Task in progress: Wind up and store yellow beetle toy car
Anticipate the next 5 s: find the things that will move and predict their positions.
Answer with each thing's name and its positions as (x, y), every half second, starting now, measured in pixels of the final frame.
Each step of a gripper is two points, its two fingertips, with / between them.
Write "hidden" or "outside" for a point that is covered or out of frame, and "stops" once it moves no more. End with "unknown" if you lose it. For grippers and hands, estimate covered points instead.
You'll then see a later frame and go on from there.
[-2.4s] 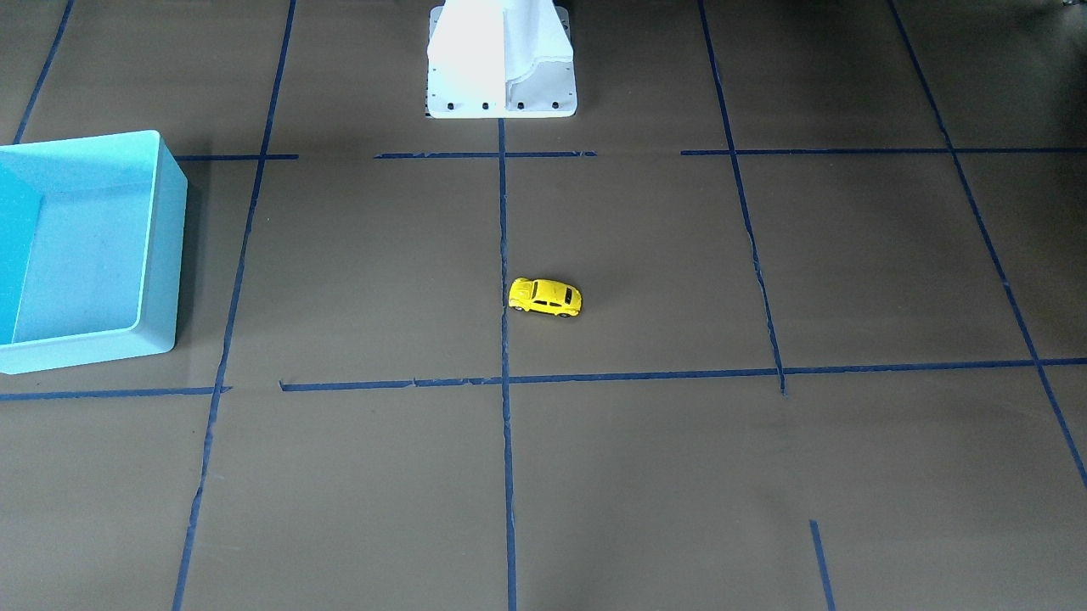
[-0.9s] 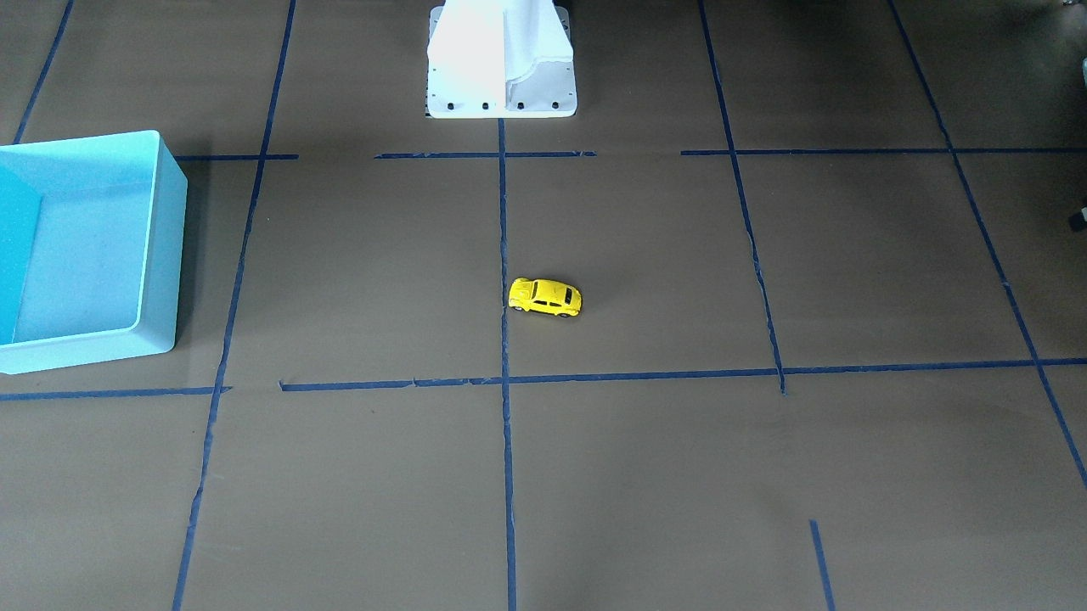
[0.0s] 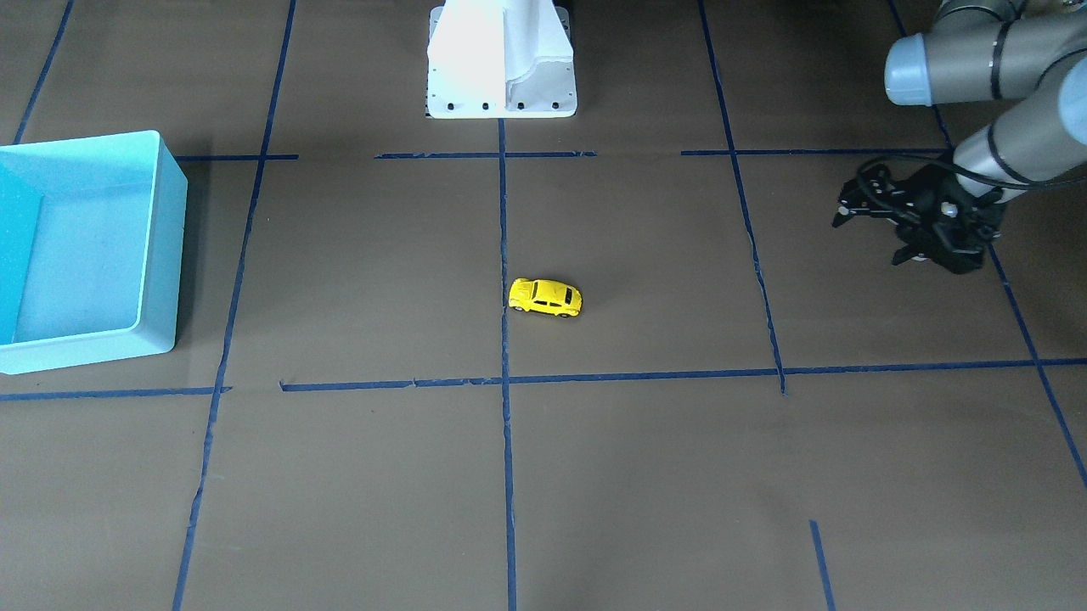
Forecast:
yellow beetle toy car: (545, 297) (545, 297) (545, 297) (545, 297) (545, 297) (545, 297) (545, 297) (545, 297) (544, 298) (522, 288) (501, 278)
robot's left gripper: (890, 258)/(835, 223) (712, 238)/(673, 188) (568, 218)/(541, 163) (492, 223)/(473, 168) (493, 271)/(504, 217) (515, 306)/(530, 254) (520, 312)/(534, 262) (517, 317)/(530, 271) (519, 312)/(527, 286) (505, 304)/(507, 277) (478, 296)/(479, 269)

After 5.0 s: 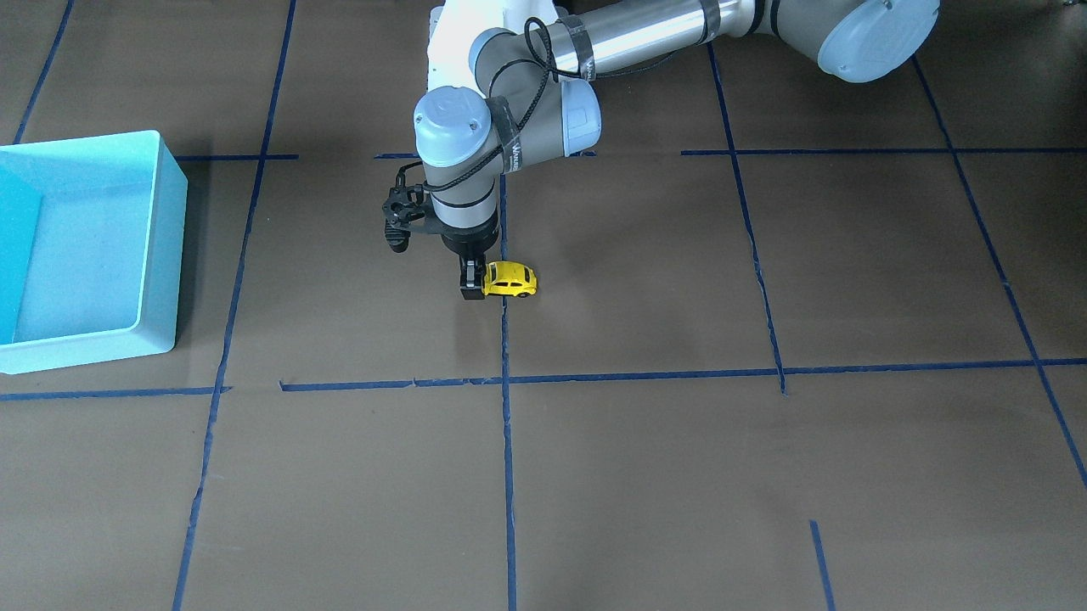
yellow beetle toy car: (501, 278) (490, 275) (491, 276) (493, 276) (496, 277) (506, 277) (516, 277) (528, 276) (541, 275) (552, 273) (561, 272)
robot's left gripper: (478, 296)/(479, 269) (466, 292)/(468, 264) (464, 290)/(467, 263) (468, 292)/(471, 265) (471, 292)/(473, 264) (477, 294)/(480, 266) (489, 295)/(491, 267) (503, 294)/(505, 266) (516, 294)/(517, 266) (529, 292)/(530, 264) (537, 289)/(539, 262)

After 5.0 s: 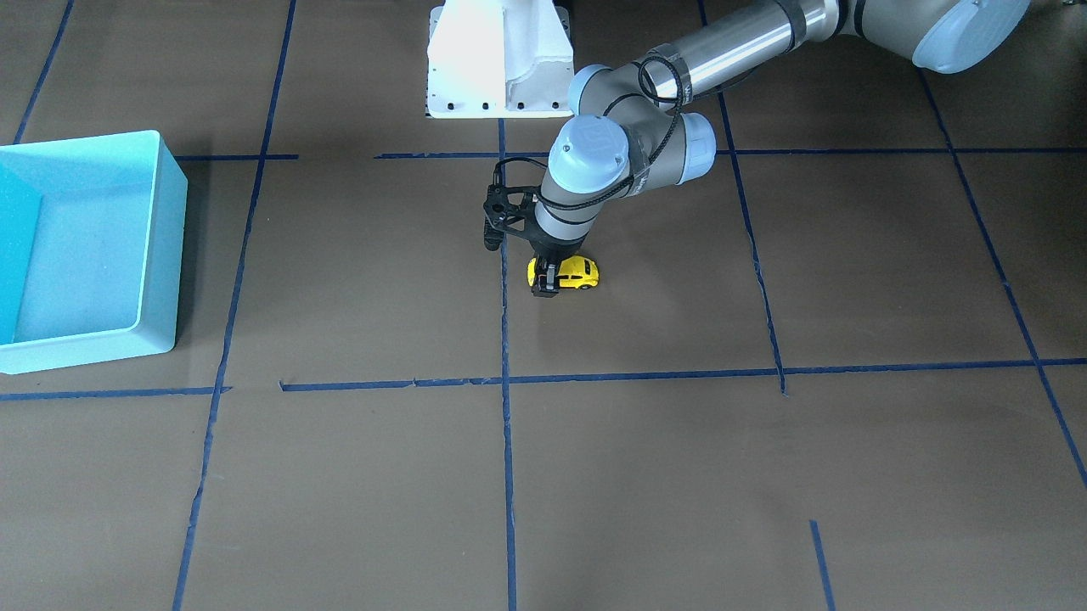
yellow beetle toy car: (562, 272) (463, 270) (363, 268) (297, 265) (233, 262) stops
robot's left gripper: (537, 289)/(539, 262) (539, 299)/(543, 251) (543, 305)/(547, 254) (568, 312)/(570, 261) (598, 327)/(595, 274) (688, 349)/(673, 294) (834, 338)/(799, 281) (993, 313)/(936, 267) outside/(1018, 259) outside outside
robot's right gripper: outside outside outside outside outside outside outside (98, 234)/(34, 289) (188, 211)/(144, 266) (227, 208)/(207, 262) (217, 212)/(207, 263)

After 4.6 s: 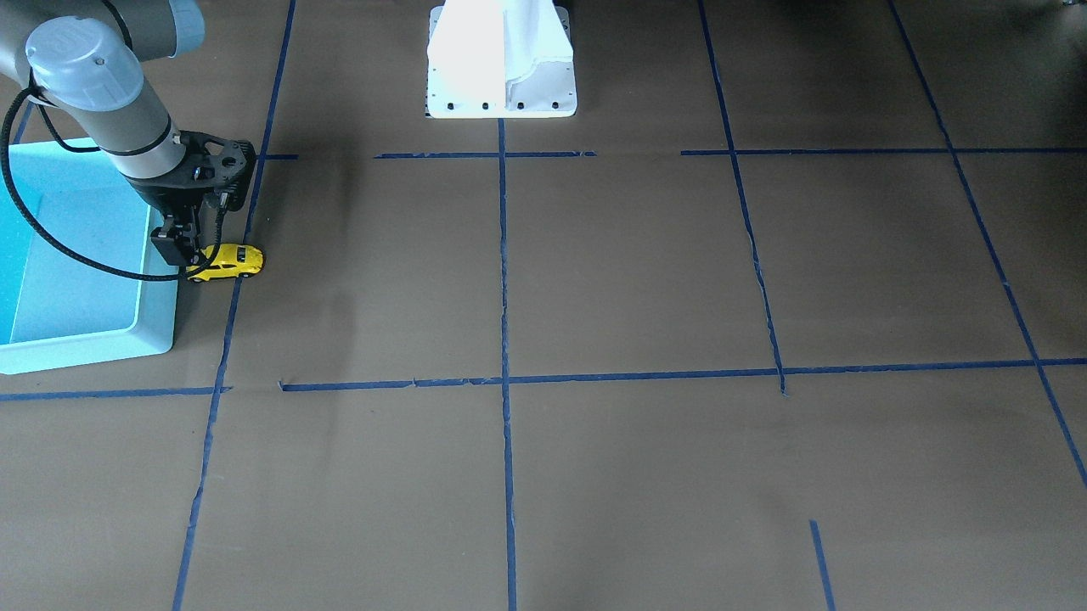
yellow beetle toy car: (224, 261) (224, 261) (224, 261) (224, 261) (226, 252) (229, 235) (157, 228) (69, 223) (64, 237) (84, 256) (89, 259)
robot's right gripper: (222, 209)/(207, 261) (220, 214)/(212, 265) (232, 226)/(225, 276) (231, 231)/(224, 280) (231, 238)/(225, 279) (236, 230)/(231, 255) (162, 186)/(154, 212) (62, 199)/(54, 225) (65, 229)/(57, 254) (90, 245)/(84, 270) (99, 238)/(90, 277)

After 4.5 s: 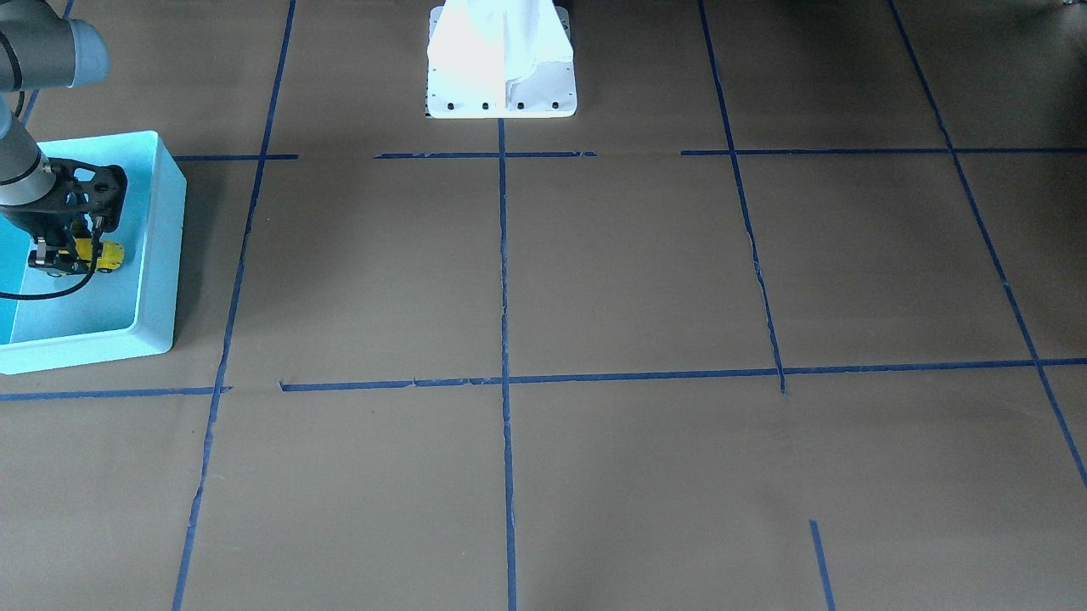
robot's right gripper: (89, 245)/(83, 270) (98, 239)/(90, 277) (78, 220)/(58, 273) outside outside outside outside outside outside stops

